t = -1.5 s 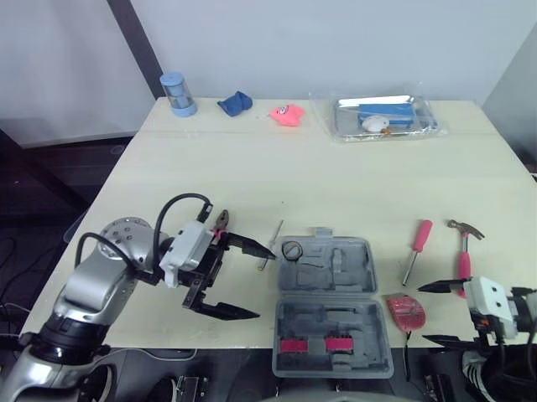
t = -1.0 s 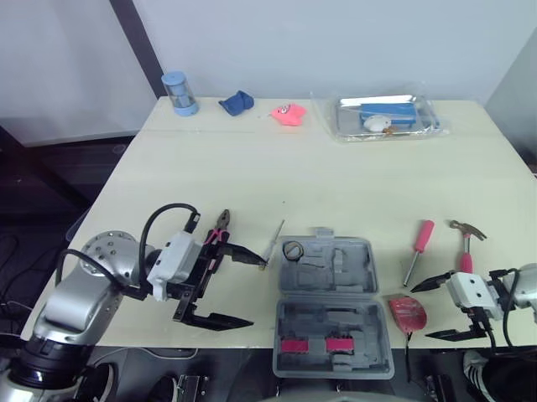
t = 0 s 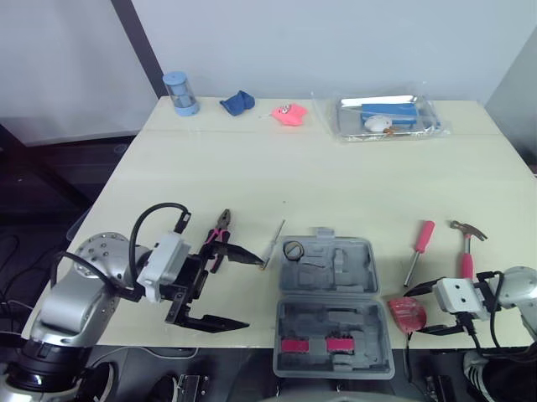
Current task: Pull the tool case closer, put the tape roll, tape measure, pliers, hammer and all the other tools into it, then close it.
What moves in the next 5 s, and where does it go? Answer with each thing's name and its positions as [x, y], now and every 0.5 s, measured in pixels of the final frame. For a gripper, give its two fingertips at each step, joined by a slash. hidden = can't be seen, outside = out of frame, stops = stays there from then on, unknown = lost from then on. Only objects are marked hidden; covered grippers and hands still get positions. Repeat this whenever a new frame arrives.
pink tape measure: [408, 313] [395, 294] [382, 276] [370, 259] [361, 251] [356, 252] [351, 252] stops
left gripper: [264, 264]/[250, 325] [260, 254]/[251, 310] [255, 245]/[252, 296] [251, 237]/[253, 283] [248, 234]/[252, 280] [248, 234]/[252, 280] [246, 234]/[250, 279] [246, 236]/[250, 281] [246, 236]/[250, 281] [253, 234]/[255, 280] [253, 232]/[256, 278]
right gripper: [403, 296]/[415, 331] [391, 279]/[399, 310] [379, 263]/[382, 290] [367, 248]/[367, 272] [357, 242]/[357, 264] [352, 243]/[353, 265] [347, 243]/[348, 265] [347, 243]/[348, 268] [354, 225]/[349, 249] [356, 227]/[349, 245] [352, 235]/[347, 252]

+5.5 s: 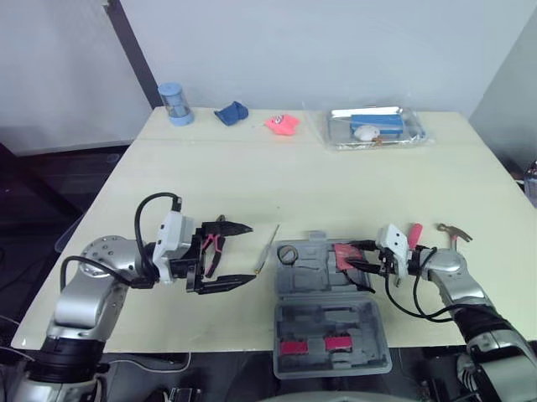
pink and black pliers: [211, 246] [211, 246] [211, 246] [212, 246] [213, 245] [215, 244] [216, 243] [217, 242] [214, 240] [270, 230] [322, 236]
left gripper: [253, 229]/[257, 276] [211, 242]/[225, 275] [169, 254]/[194, 275] [153, 258]/[182, 269] [176, 248]/[200, 256] [199, 239]/[218, 243] [213, 233]/[229, 236] [214, 234]/[230, 236] [214, 229]/[227, 236] [274, 219]/[279, 236] [325, 226]/[326, 247]
right gripper: [347, 244]/[344, 260] [410, 259]/[409, 272] [473, 273]/[474, 284] [495, 275]/[496, 289] [456, 255]/[454, 282] [418, 236]/[411, 276] [394, 225]/[385, 273] [392, 225]/[383, 274] [390, 228]/[384, 277] [371, 216]/[365, 260] [345, 212]/[342, 252]

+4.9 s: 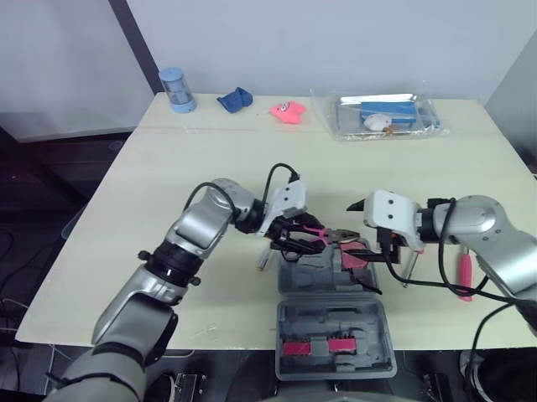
pink and black pliers: [320, 235] [331, 237] [331, 238] [328, 255] [326, 271] [317, 274] stops
left gripper: [322, 226]/[324, 246] [335, 227]/[335, 249] [335, 229]/[334, 250] [294, 237]/[289, 268] [253, 245]/[244, 287] [244, 246]/[233, 292] [240, 249]/[228, 295] [241, 250]/[230, 296] [243, 248]/[232, 295] [245, 246]/[235, 293] [248, 245]/[238, 291]
right gripper: [346, 209]/[342, 251] [341, 224]/[339, 254] [340, 237]/[338, 249] [338, 251]/[337, 263] [336, 265]/[336, 277] [325, 269]/[325, 280] [320, 270]/[320, 281] [324, 264]/[324, 281] [325, 262]/[325, 279] [322, 264]/[322, 274] [318, 265]/[318, 270]

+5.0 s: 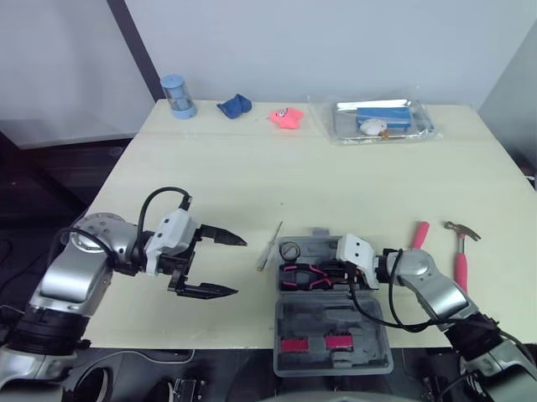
left gripper: [248, 245]/[238, 291] [249, 248]/[243, 293] [247, 253]/[243, 297] [241, 271]/[238, 311] [256, 300]/[256, 303] [183, 265]/[185, 268] [189, 284]/[191, 288] [232, 295]/[233, 299] [274, 301]/[274, 305] [276, 297]/[276, 300] [279, 295]/[279, 298]
right gripper: [318, 265]/[318, 270] [318, 268]/[318, 271] [345, 266]/[345, 270] [398, 296]/[398, 299] [390, 294]/[390, 297] [513, 295]/[512, 298] [495, 295]/[494, 298] [436, 297]/[436, 301] [380, 298]/[380, 302] [374, 292]/[374, 295] [371, 292]/[371, 295]

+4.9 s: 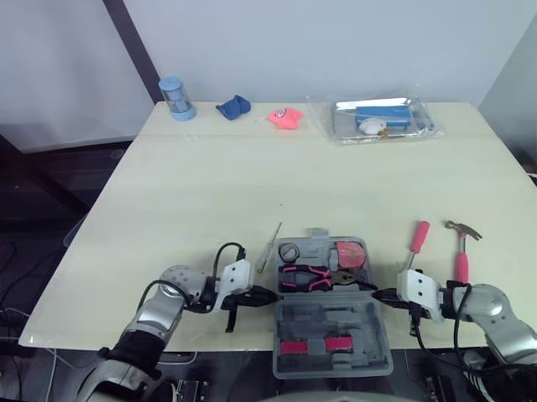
pink tape measure: [350, 255] [351, 248] [352, 241] [353, 234] [354, 229] [353, 227] [350, 225] stops
pink and black pliers: [317, 279] [318, 270] [319, 262] [320, 254] [321, 250] [320, 247] [318, 246] stops
grey tool case: [330, 306] [330, 296] [330, 287] [330, 278] [330, 272] [330, 269] [328, 268] stops
black tape roll: [289, 253] [291, 245] [292, 237] [294, 230] [294, 225] [294, 223] [292, 222] stops
left gripper: [279, 296]/[279, 300] [281, 287]/[281, 290] [284, 277]/[284, 280] [286, 269]/[286, 271] [288, 264]/[288, 267] [287, 262]/[287, 265] [286, 262]/[286, 265] stops
right gripper: [372, 293]/[372, 296] [370, 286]/[370, 289] [368, 278]/[368, 281] [367, 271]/[367, 274] [367, 266]/[367, 268] [366, 263]/[366, 266] [364, 261]/[364, 264] [362, 261]/[362, 263] stops

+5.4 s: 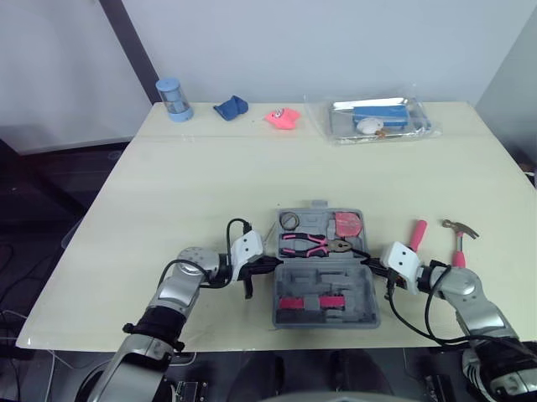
left gripper: [283, 260]/[283, 263] [282, 260]/[282, 263] [281, 261]/[281, 264] [277, 262]/[277, 265] [267, 257]/[267, 260] [257, 251]/[257, 254] [218, 250]/[226, 258] [162, 255]/[183, 271] [159, 257]/[185, 275] [212, 242]/[237, 262] [245, 232]/[273, 245]
right gripper: [360, 261]/[360, 264] [359, 258]/[359, 261] [361, 261]/[361, 263] [366, 263]/[366, 266] [377, 261]/[377, 264] [389, 259]/[389, 262] [444, 270]/[445, 275] [516, 289]/[519, 296] outside [476, 266]/[453, 298] [432, 253]/[419, 298]

